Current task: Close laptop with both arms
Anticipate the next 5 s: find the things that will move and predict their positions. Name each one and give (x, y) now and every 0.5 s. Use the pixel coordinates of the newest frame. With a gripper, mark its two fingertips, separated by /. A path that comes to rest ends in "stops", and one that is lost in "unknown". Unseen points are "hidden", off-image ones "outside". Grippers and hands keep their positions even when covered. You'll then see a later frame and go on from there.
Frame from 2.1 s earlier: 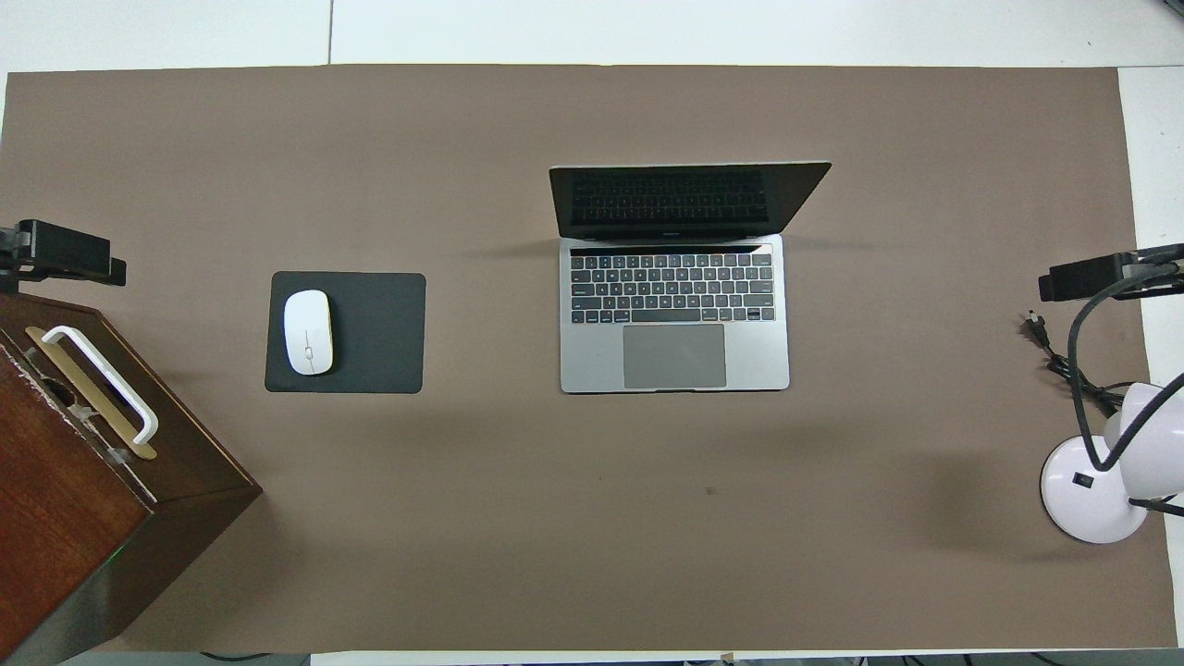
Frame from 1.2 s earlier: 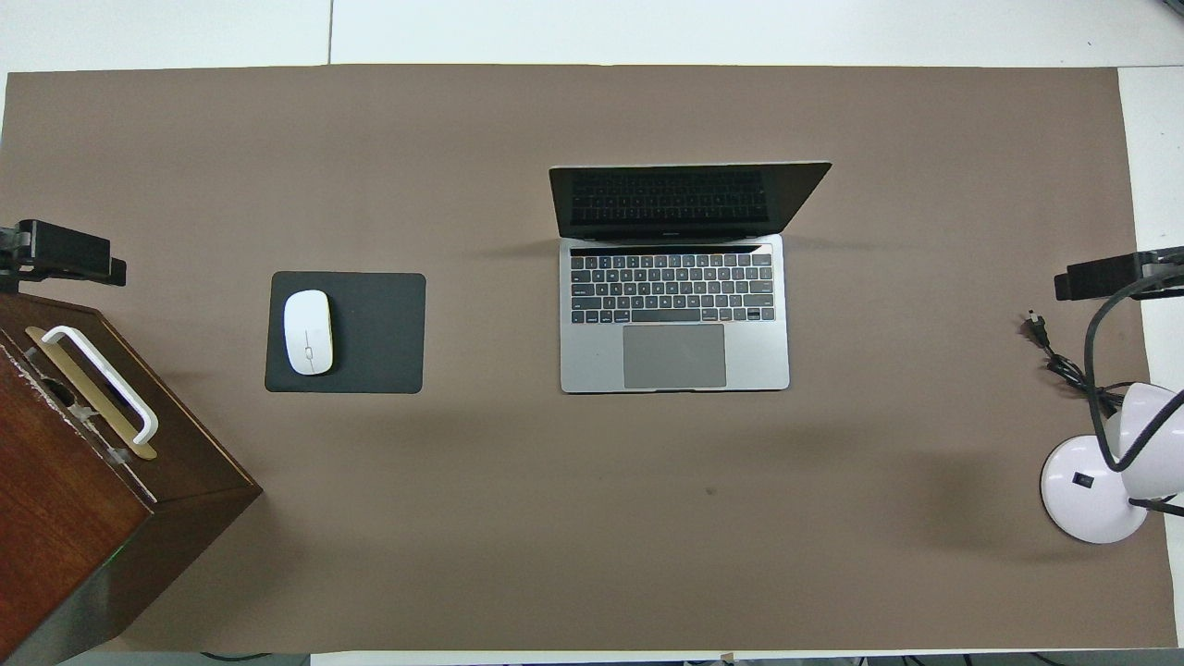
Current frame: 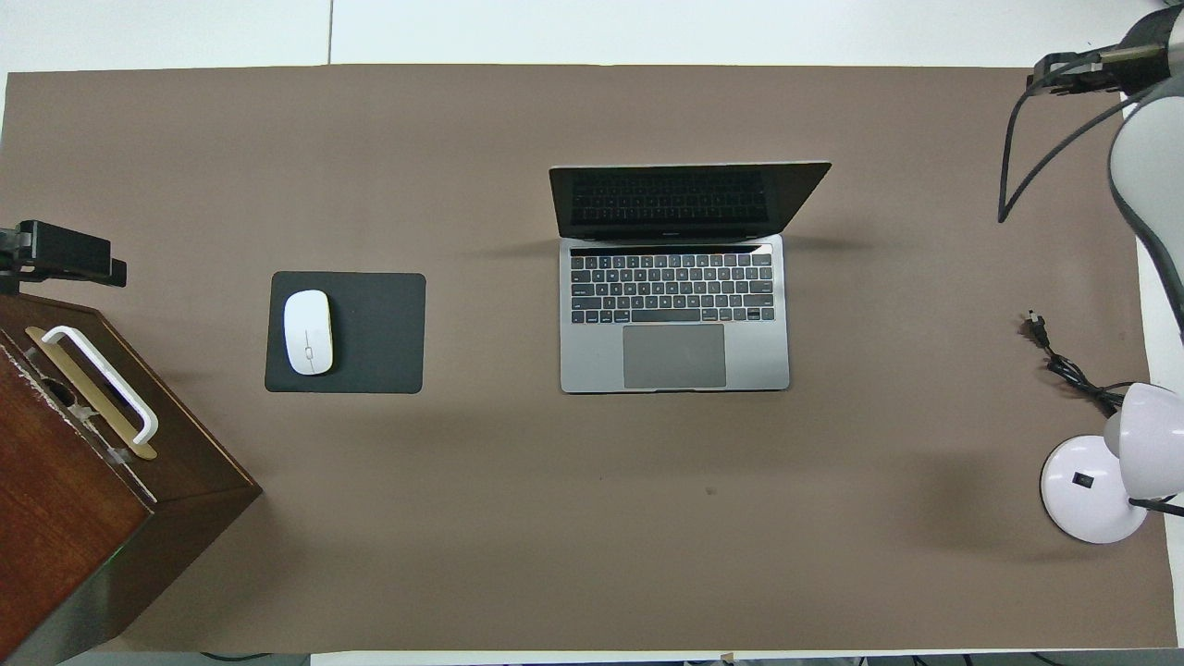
silver laptop: (679, 278) (679, 278) (679, 278) (679, 278) (679, 278) (679, 281) (678, 287) (677, 293) (676, 303) stops
robot's left gripper: (111, 271)/(6, 279) (109, 275)/(46, 280) (93, 262)/(92, 262) (204, 268)/(204, 268) (359, 311)/(358, 311) (460, 342)/(460, 342) (527, 340)/(526, 340) (548, 341)/(547, 341) (565, 351)/(564, 351) stops
robot's right gripper: (1070, 82)/(1034, 84) (939, 36)/(938, 36) (779, 52)/(779, 52) (699, 88)/(698, 88) (713, 87)/(712, 87) (719, 99)/(719, 99) (723, 157)/(722, 157) (717, 206)/(716, 206) (713, 208)/(712, 208) (718, 208)/(717, 208) (721, 213)/(720, 213)

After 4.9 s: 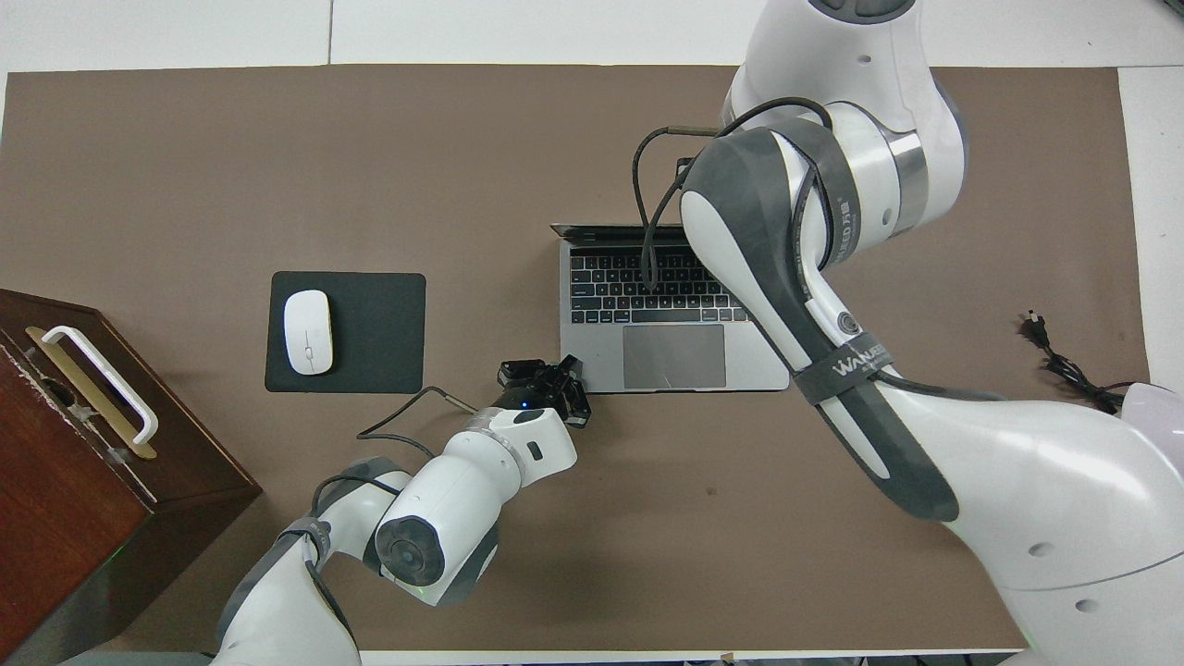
robot's left gripper: (570, 356)/(570, 356) (570, 357)/(570, 356) (571, 357)/(570, 356) (571, 357)/(570, 357) (571, 357)/(570, 357) (571, 357)/(570, 357) (571, 357)/(570, 357) (571, 357)/(570, 357) (571, 357)/(570, 357) (555, 374)/(554, 373) (493, 392)/(492, 391)
robot's right gripper: (721, 211)/(721, 211) (736, 244)/(735, 244) (744, 268)/(743, 268) (745, 279)/(744, 279) (739, 281)/(738, 281) (731, 287)/(731, 287) (731, 276)/(730, 275) (782, 196)/(770, 194) (942, 145)/(868, 148) (1068, 166)/(971, 172) (1133, 223)/(1029, 228)

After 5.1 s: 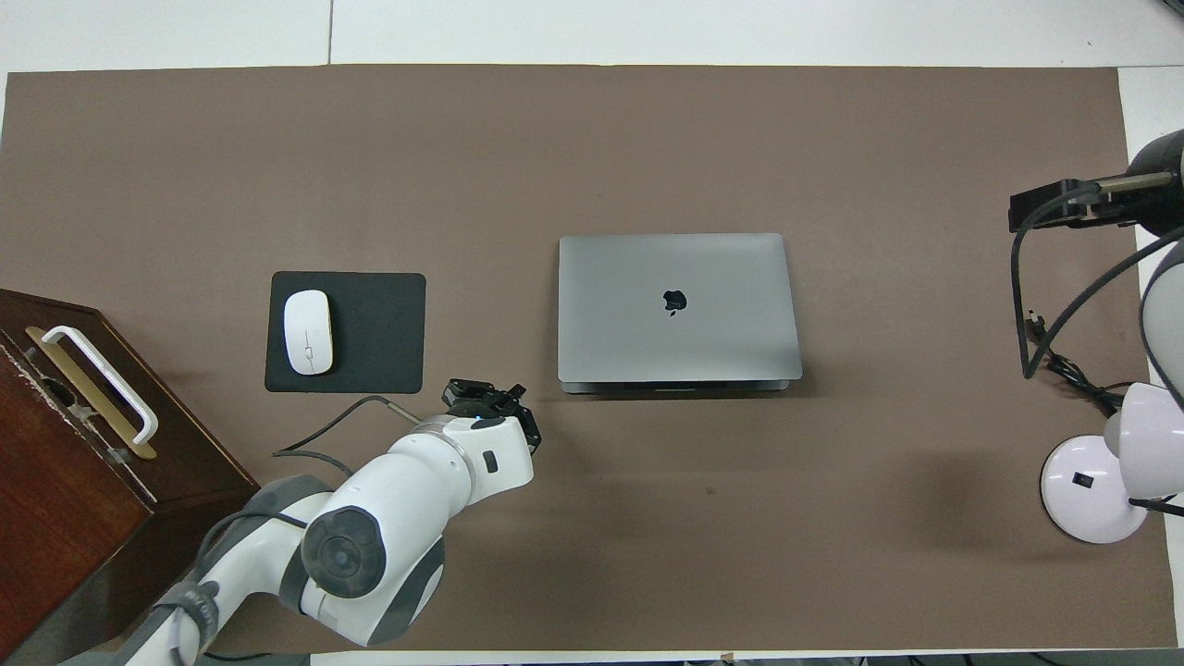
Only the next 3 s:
robot's left gripper: (483, 393)/(482, 393) (381, 383)/(380, 382) (272, 363)/(234, 355) (164, 329)/(68, 327) (92, 291)/outside (82, 284)/outside (81, 286)/outside
robot's right gripper: (1140, 225)/(1035, 230) (1163, 245)/(1057, 247) (1182, 247)/(1072, 249) (1182, 245)/(1073, 251) (1182, 242)/(1073, 253) (1182, 242)/(1073, 253) (1153, 260)/(1050, 270)

